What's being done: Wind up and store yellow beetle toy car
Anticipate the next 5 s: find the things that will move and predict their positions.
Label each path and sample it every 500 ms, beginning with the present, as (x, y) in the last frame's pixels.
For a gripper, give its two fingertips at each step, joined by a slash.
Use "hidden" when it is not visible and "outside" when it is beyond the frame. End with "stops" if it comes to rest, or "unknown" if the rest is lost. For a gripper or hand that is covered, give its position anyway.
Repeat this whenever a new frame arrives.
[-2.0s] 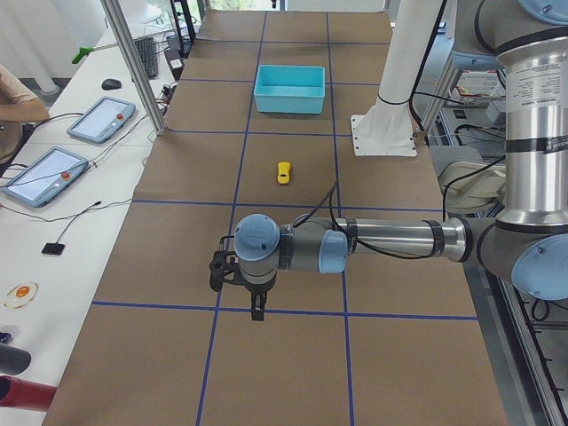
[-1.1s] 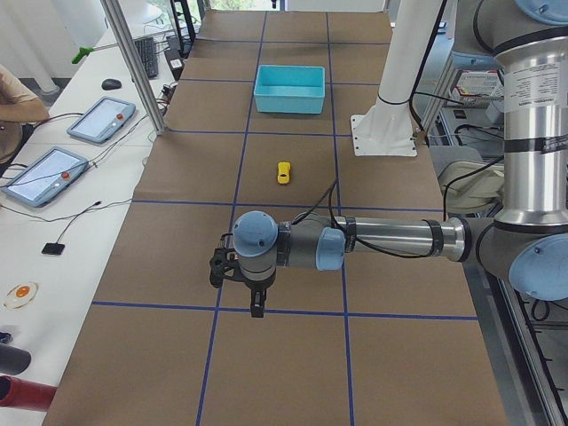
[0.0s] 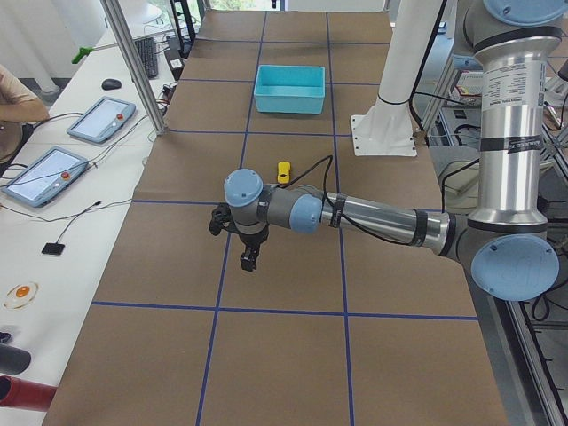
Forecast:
robot's left gripper: (253, 266)/(264, 240) (257, 233)/(271, 211) (260, 198)/(277, 183) (260, 175)/(280, 168) (264, 159)/(286, 158) (263, 157)/(285, 159) (276, 159)/(297, 160) (279, 162)/(299, 163) (278, 164)/(297, 165) (277, 164)/(294, 166) (276, 167)/(292, 168)

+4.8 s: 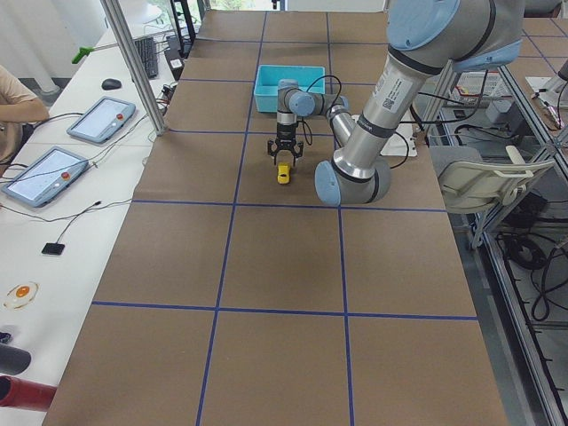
yellow beetle toy car: (284, 173) (278, 170) (272, 168) (268, 162) (269, 163) (273, 169) (277, 176) (278, 182) (279, 187) (280, 193) (280, 199)
robot's left gripper: (276, 165)/(293, 167) (277, 168)/(290, 169) (269, 164)/(280, 165) (261, 156)/(273, 157) (266, 158)/(278, 158) (272, 165)/(284, 165) (272, 171)/(284, 171) (272, 179)/(284, 179) (273, 184)/(285, 185) (274, 187)/(286, 188) (275, 193)/(287, 194)

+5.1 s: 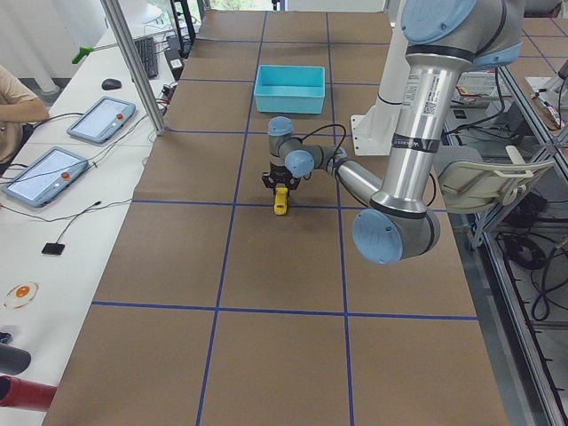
yellow beetle toy car: (280, 201) (280, 206) (280, 212) (281, 218) (281, 223) (281, 227) (281, 231) (281, 235) (281, 228) (285, 213) (297, 170)
robot's left gripper: (276, 195)/(288, 196) (276, 200)/(288, 201) (275, 206)/(288, 208) (276, 212)/(288, 214) (276, 216)/(288, 218) (276, 220)/(288, 223) (277, 225)/(289, 227) (276, 228)/(288, 230) (275, 232)/(288, 234) (268, 232)/(291, 235) (267, 232)/(291, 236)

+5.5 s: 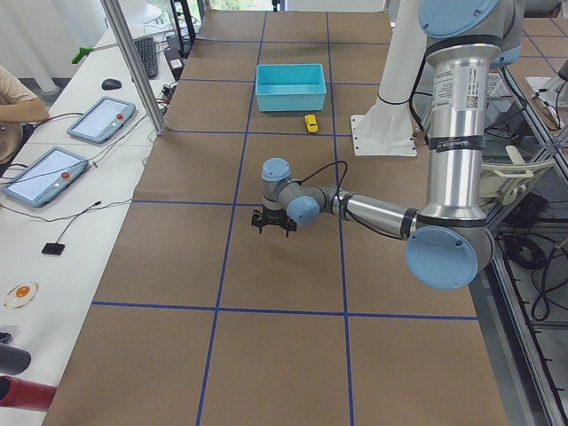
robot's left gripper: (262, 232)/(286, 236) (247, 228)/(273, 225) (240, 225)/(262, 212) (239, 247)/(252, 223) (239, 273)/(247, 244) (247, 295)/(252, 264) (253, 301)/(257, 269) stops
robot's right gripper: (277, 16)/(279, 9) (272, 16)/(275, 8) (268, 17)/(269, 9) (277, 18)/(274, 11) (287, 33)/(277, 26) (311, 56)/(294, 51) (322, 74)/(302, 73) (322, 96)/(302, 97) (321, 109)/(302, 109) (320, 115)/(301, 115) (318, 119)/(300, 119)

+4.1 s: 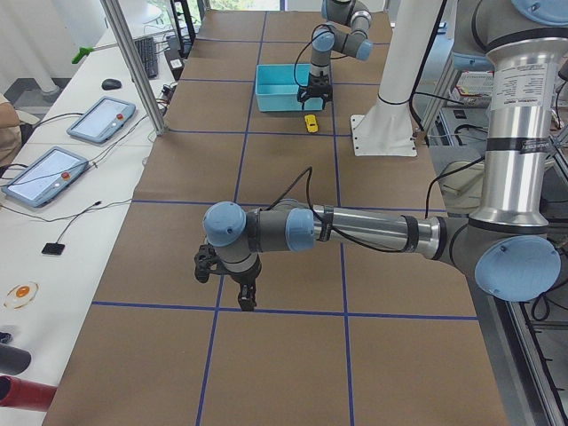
yellow beetle toy car: (311, 123) (311, 123) (312, 123) (312, 123) (312, 123) (304, 111) (284, 84) (281, 77) (283, 76) (285, 81) (289, 88)
robot's right gripper: (321, 111)/(302, 112) (320, 115)/(301, 115) (318, 120)/(299, 119) (319, 123)/(301, 122) (316, 124)/(305, 124) (313, 123)/(304, 123) (290, 91)/(280, 89) (283, 65)/(274, 64) (286, 72)/(277, 71) (292, 90)/(284, 90) (295, 92)/(286, 93)

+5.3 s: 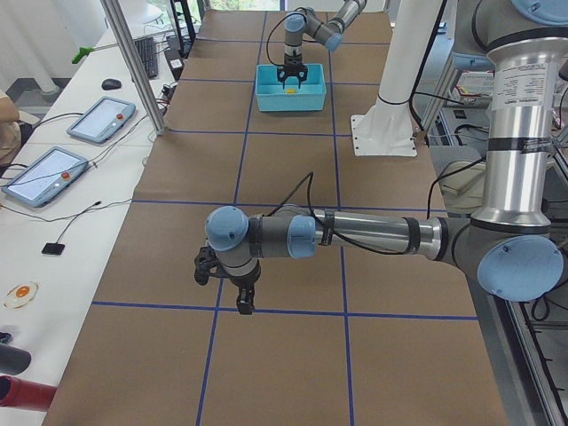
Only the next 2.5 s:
robot's right gripper: (298, 91)/(284, 91) (294, 76)/(275, 74) (272, 45)/(260, 37) (261, 19)/(258, 10) (268, 16)/(267, 9) (272, 17)/(272, 9)

